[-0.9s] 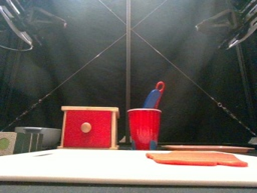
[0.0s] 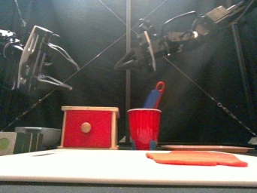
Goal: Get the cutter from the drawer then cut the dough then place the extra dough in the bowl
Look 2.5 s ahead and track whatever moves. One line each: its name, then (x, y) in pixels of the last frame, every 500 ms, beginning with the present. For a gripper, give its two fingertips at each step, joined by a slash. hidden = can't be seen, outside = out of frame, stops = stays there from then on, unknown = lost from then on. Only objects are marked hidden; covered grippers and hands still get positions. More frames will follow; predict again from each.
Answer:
red drawer with wooden knob: (88, 129) (88, 129) (88, 129) (87, 129) (84, 128) (82, 127)
left gripper: (78, 69)/(72, 89) (85, 91)/(74, 109) (91, 113)/(76, 129) (92, 126)/(83, 134) (90, 125)/(81, 134) (88, 124)/(78, 133)
right gripper: (115, 67)/(116, 68) (107, 85)/(109, 86) (99, 103)/(102, 104) (97, 107)/(100, 108) stops

